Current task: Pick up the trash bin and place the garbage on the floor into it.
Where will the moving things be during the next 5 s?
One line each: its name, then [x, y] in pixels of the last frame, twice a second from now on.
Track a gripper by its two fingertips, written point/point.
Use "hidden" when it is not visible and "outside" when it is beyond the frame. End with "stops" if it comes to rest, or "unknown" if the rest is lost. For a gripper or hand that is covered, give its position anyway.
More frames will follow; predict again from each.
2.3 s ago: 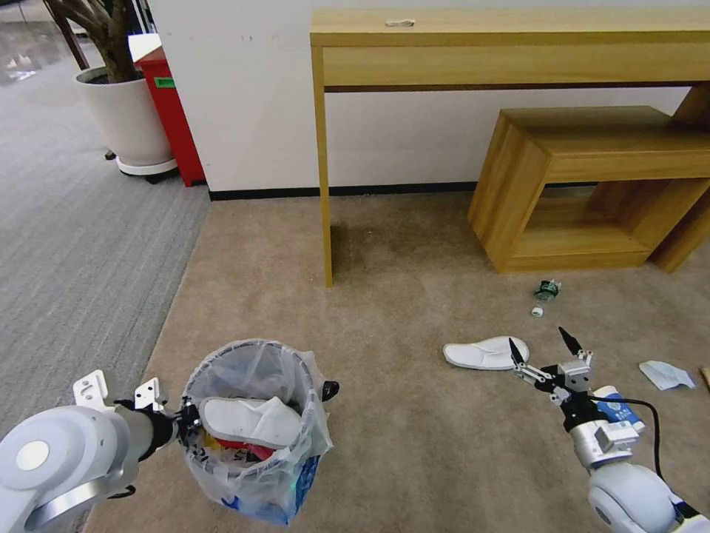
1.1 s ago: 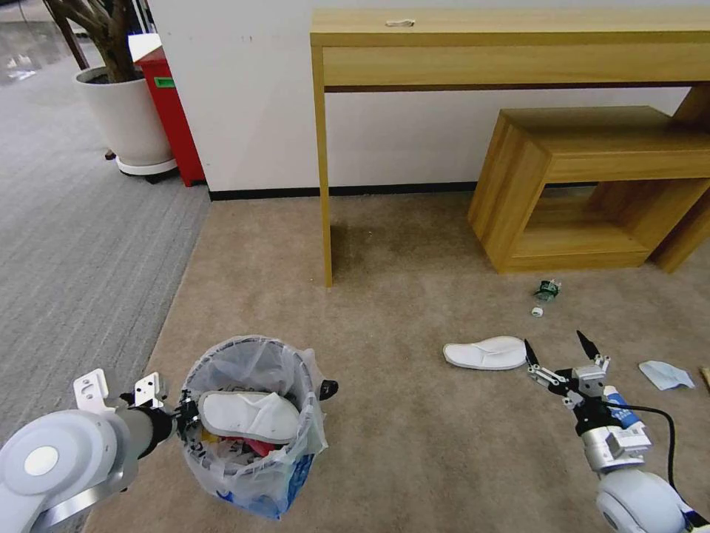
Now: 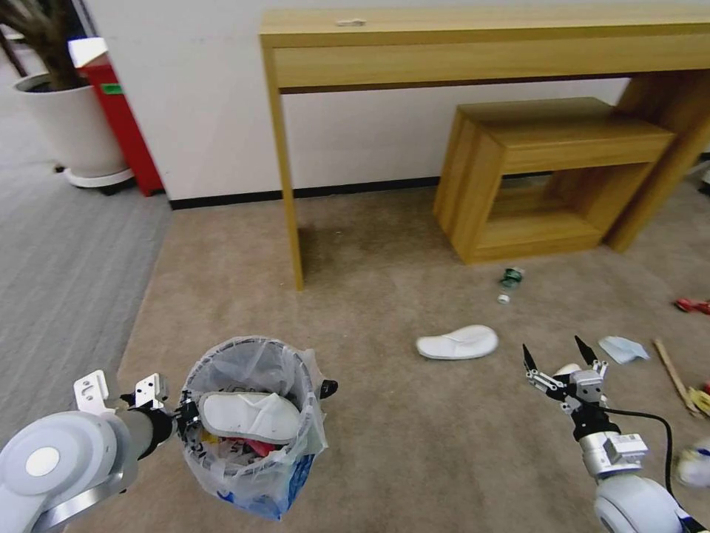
white slipper: [459, 343] [412, 332] [414, 332] [414, 332] [414, 341] [415, 350] [416, 359] [418, 371] [422, 390] [424, 412] [427, 426]

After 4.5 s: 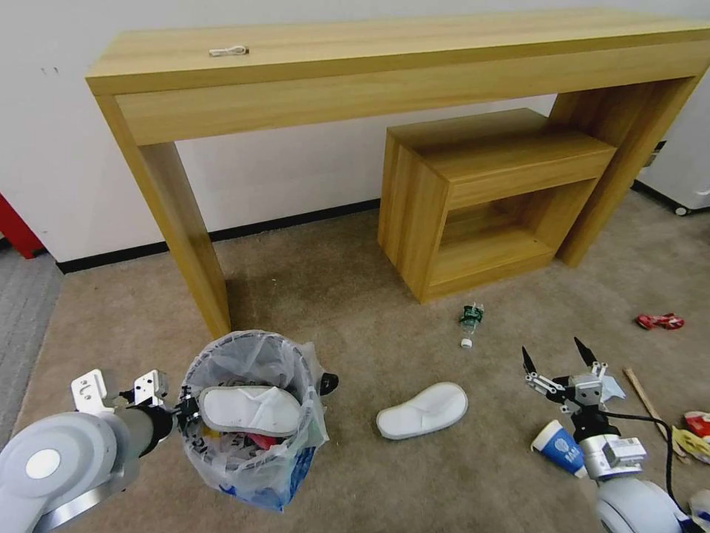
trash bin with plastic liner: [254, 417] [254, 419] [254, 420] [256, 427] [259, 435] [259, 435] [264, 438] [268, 441] stops
white slipper: [424, 412] [427, 426] [429, 440] stops
robot's left gripper: [206, 406]/[206, 406] [206, 407]/[206, 407] [206, 408]/[207, 408] [209, 416]/[209, 416] [211, 421]/[212, 421] [211, 420]/[211, 419] [216, 423]/[216, 423] [219, 427]/[219, 427] [223, 430]/[223, 430] stops
robot's right gripper: [576, 341]/[523, 350] [573, 341]/[521, 351] [563, 337]/[512, 351] [561, 329]/[511, 347] [562, 329]/[513, 348] [544, 327]/[502, 355] [505, 339]/[486, 385] [503, 367]/[505, 419] [479, 378]/[478, 429] [458, 378]/[449, 425] [449, 388]/[440, 435]

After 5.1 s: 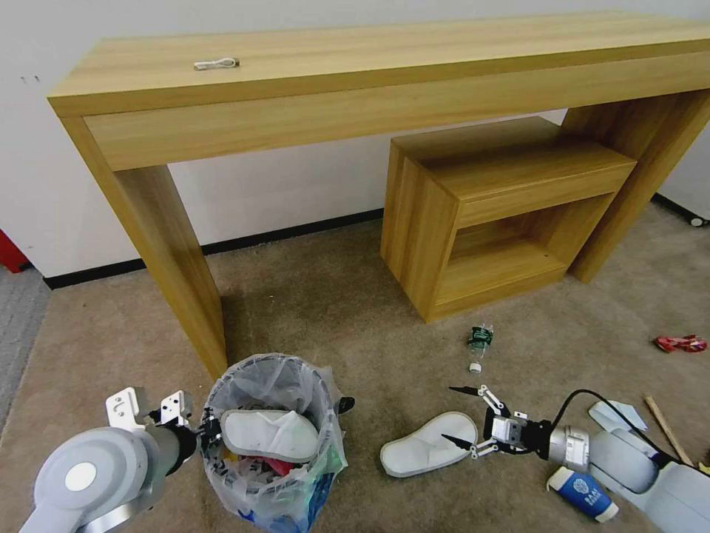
robot's right gripper: [452, 390]/[445, 437] [458, 399]/[456, 448] [449, 410]/[449, 460] [440, 422]/[440, 469] [453, 432]/[453, 478] [471, 434]/[470, 479] [474, 434]/[473, 477] [472, 423]/[469, 464] [462, 419]/[459, 457] [458, 416]/[454, 453] [449, 409]/[445, 445]

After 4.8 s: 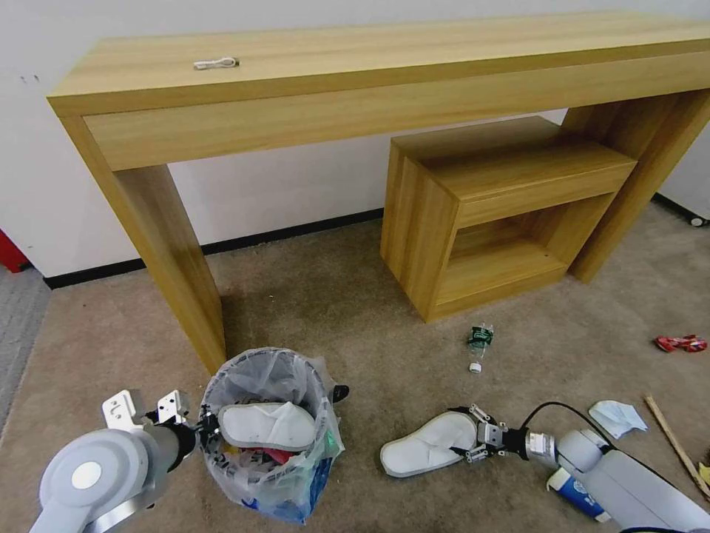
trash bin with plastic liner: [271, 433] [271, 432] [271, 432] [273, 432] [272, 434] [274, 442] [274, 441] [281, 441] [287, 443] [291, 444] [296, 444]
white slipper: [430, 445] [426, 443] [422, 437] [422, 430] [422, 431] [443, 409] [451, 375] [431, 332] [393, 305] [351, 299] [318, 311]
robot's left gripper: [224, 425]/[225, 425] [225, 424]/[225, 423] [226, 424]/[226, 423] [227, 423]/[227, 423] [226, 425]/[226, 425] [227, 431]/[227, 431] [227, 430]/[228, 430] [233, 430]/[234, 430] [240, 432]/[240, 432] [244, 435]/[245, 435] [252, 435]/[252, 434]
robot's right gripper: [452, 413]/[449, 449] [442, 413]/[439, 448] [436, 420]/[435, 436] [437, 429]/[437, 429] [438, 431]/[438, 431] [459, 413]/[459, 413] [470, 379]/[470, 379] [456, 342]/[456, 342] [419, 312]/[419, 313] [380, 319]/[380, 320] [347, 335]/[347, 336]

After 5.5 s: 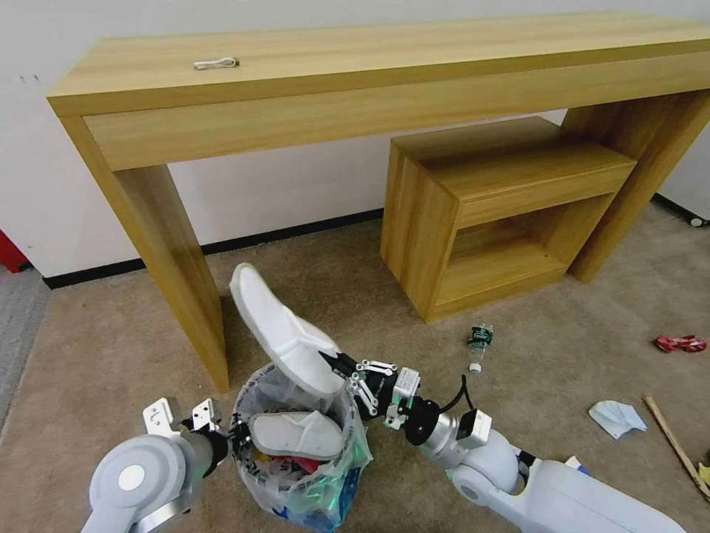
trash bin with plastic liner: [300, 442] [298, 439] [297, 437] [297, 437] [297, 436] [295, 436] [292, 435] [288, 435] [285, 434] [275, 430] [271, 428]
white slipper: [287, 333] [269, 352] [254, 368] [254, 371] [253, 374] [280, 410] [288, 431] [284, 434] [281, 434] [271, 428] [267, 425]
robot's left gripper: [255, 433]/[255, 433] [254, 431]/[254, 431] [254, 428]/[254, 428] [254, 427]/[254, 427] [255, 427]/[255, 427] [253, 426]/[253, 426] [250, 426]/[250, 426] [243, 426]/[243, 425] [240, 424]/[240, 424] [230, 417]/[230, 417] [224, 414]/[224, 414]
robot's right gripper: [322, 354]/[322, 354] [304, 376]/[304, 376] [288, 384]/[288, 384] [283, 386]/[283, 386] [287, 387]/[287, 388] [295, 387]/[287, 403] [304, 382]/[285, 418] [346, 324]/[324, 353] [434, 251]/[393, 278] [520, 235]/[471, 249] [614, 277]/[554, 281]

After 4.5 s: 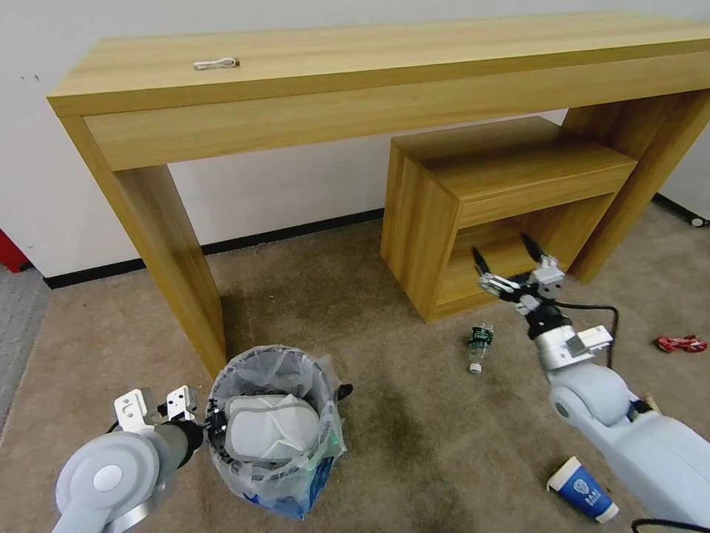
robot's right gripper: [520, 235]/[471, 249] [614, 277]/[554, 281] [642, 309]/[578, 312] [625, 316]/[564, 319] [616, 311]/[555, 316] [614, 313]/[554, 318] [613, 313]/[553, 318] [608, 312]/[549, 318] [602, 313]/[544, 319] [598, 313]/[541, 319] [593, 312]/[537, 319]

